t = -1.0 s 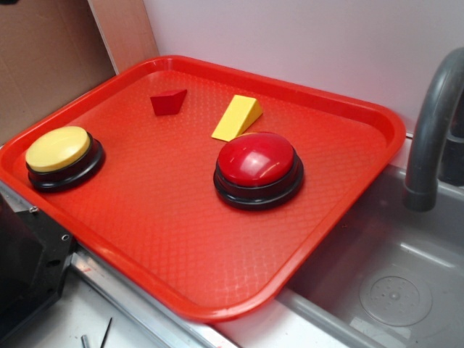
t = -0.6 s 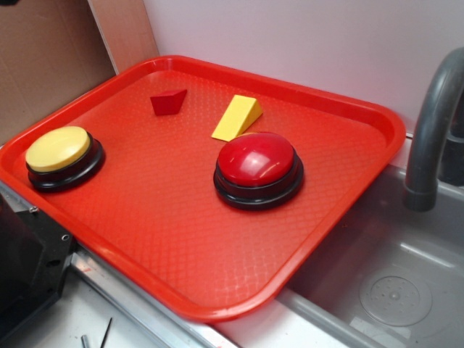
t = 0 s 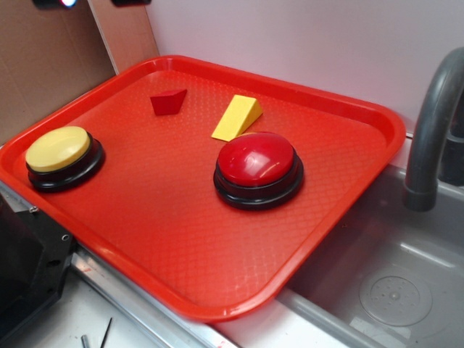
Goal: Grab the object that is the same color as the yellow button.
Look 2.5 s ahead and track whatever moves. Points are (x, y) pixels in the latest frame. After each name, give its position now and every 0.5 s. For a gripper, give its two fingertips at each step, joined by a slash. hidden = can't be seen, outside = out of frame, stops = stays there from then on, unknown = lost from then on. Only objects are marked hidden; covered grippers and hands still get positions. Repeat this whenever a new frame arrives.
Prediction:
yellow wedge block: (237, 117) (237, 117) (237, 117) (233, 117) (230, 118) (226, 118)
robot's right gripper: (76, 8)/(137, 3) (85, 3)/outside (183, 61)/(234, 70) (200, 95)/(247, 101) (220, 115)/(265, 123) (221, 120)/(255, 126)

